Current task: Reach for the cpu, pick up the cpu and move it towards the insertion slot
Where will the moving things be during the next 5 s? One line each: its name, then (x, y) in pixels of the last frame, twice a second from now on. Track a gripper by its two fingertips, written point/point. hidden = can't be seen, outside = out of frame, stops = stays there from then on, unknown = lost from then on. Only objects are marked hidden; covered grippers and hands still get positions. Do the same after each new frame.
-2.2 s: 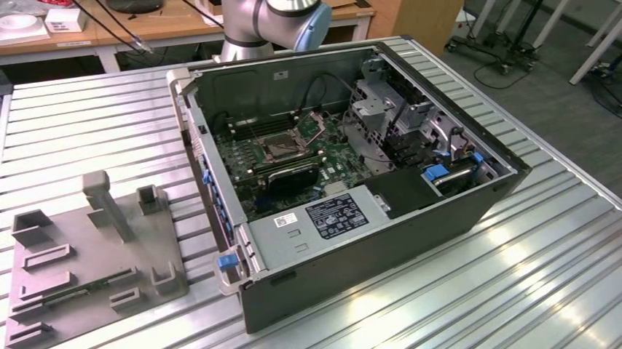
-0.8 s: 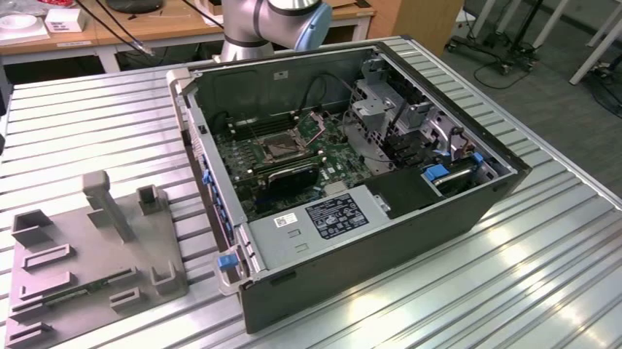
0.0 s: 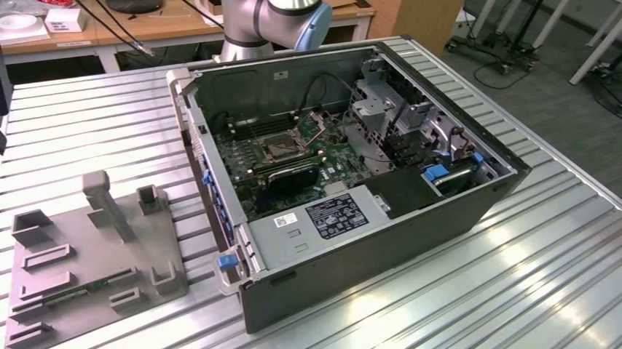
square silver CPU chip: hidden hidden hidden hidden hidden (0, 141) (1, 140) (4, 138) (11, 137) (18, 136) (25, 135)
black two-finger gripper: (0, 164)/(0, 152) (0, 163)/(0, 152) (0, 162)/(4, 151) (0, 161)/(11, 149) (0, 159)/(18, 148) (0, 158)/(26, 146) (0, 157)/(31, 145) (0, 156)/(38, 144) (0, 154)/(45, 143) (0, 153)/(51, 141) (2, 152)/(58, 140)

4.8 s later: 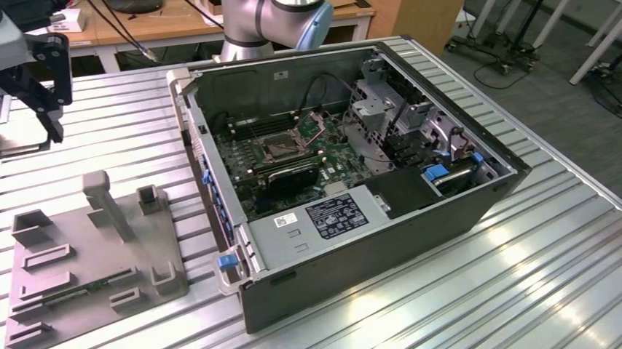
square silver CPU chip: (22, 136) (29, 135) (35, 133) (42, 132) (49, 131) (56, 130) (63, 128) (70, 127) (78, 126) (86, 125) (93, 124)
black two-finger gripper: (0, 152)/(55, 141) (6, 151)/(62, 139) (12, 149)/(69, 138) (17, 148)/(75, 137) (24, 146)/(82, 136) (31, 145)/(89, 135) (38, 143)/(96, 133) (45, 142)/(103, 132) (53, 140)/(110, 131) (61, 139)/(116, 130) (68, 137)/(123, 128)

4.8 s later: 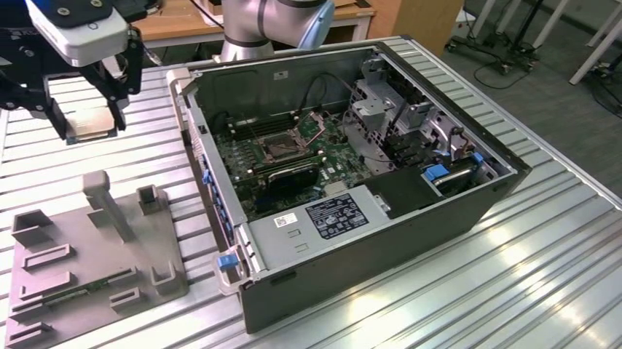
square silver CPU chip: (90, 124) (97, 123) (104, 122) (111, 120) (118, 119) (124, 118) (129, 117) (136, 116) (143, 115) (150, 113) (156, 113)
black two-finger gripper: (65, 138)/(121, 129) (72, 136)/(127, 127) (79, 135)/(134, 126) (87, 134)/(141, 125) (93, 133)/(147, 124) (100, 132)/(152, 123) (106, 130)/(158, 122) (113, 129)/(164, 121) (120, 127)/(171, 120) (127, 126)/(177, 118) (134, 124)/(183, 117)

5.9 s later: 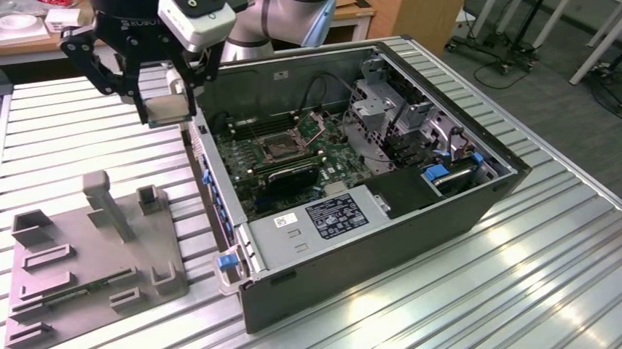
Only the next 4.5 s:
square silver CPU chip: (167, 111) (174, 109) (179, 108) (180, 108) (183, 107) (187, 107) (192, 106) (196, 105) (201, 104) (212, 102)
black two-finger gripper: (145, 122)/(193, 114) (151, 121)/(199, 114) (157, 120)/(204, 112) (158, 120)/(206, 112) (161, 120)/(208, 111) (166, 119)/(212, 110) (170, 118)/(216, 110) (175, 117)/(221, 109) (181, 115)/(225, 108) (192, 113)/(236, 105)

